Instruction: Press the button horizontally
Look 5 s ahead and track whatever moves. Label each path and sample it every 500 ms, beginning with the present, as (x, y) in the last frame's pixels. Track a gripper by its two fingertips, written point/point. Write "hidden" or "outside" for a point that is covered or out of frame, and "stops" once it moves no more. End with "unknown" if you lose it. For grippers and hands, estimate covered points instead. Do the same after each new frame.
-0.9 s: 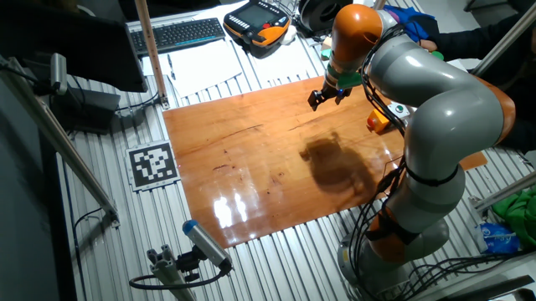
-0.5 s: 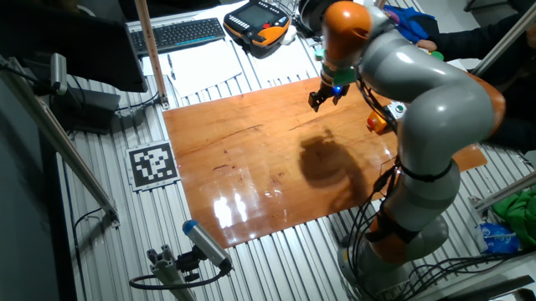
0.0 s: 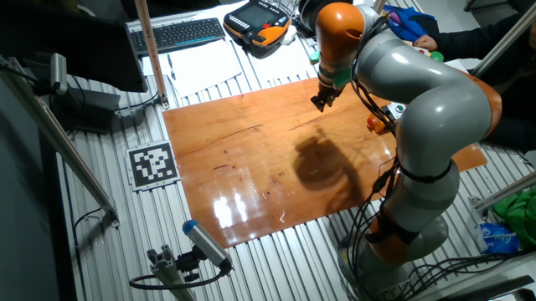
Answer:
gripper: (321, 109)/(328, 105) (325, 107)/(325, 107) (325, 107)/(325, 107) (324, 107)/(324, 107) (324, 107)/(324, 107) (329, 107)/(329, 107) (339, 113)/(339, 113) (348, 118)/(348, 118) (357, 115)/(357, 115) stops

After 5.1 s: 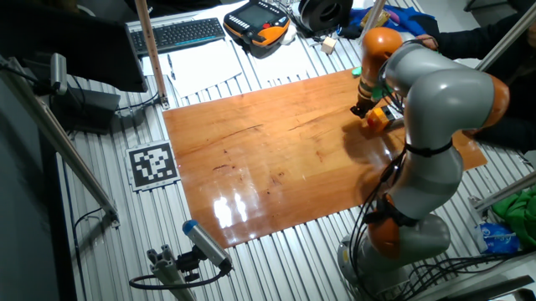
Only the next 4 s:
gripper: (360, 116)/(360, 116) (361, 118)/(361, 118) (364, 121)/(364, 121) (367, 123)/(367, 123) (369, 122)/(369, 122) (365, 123)/(365, 123) (355, 120)/(355, 120) (349, 118)/(349, 118) (351, 118)/(351, 118)

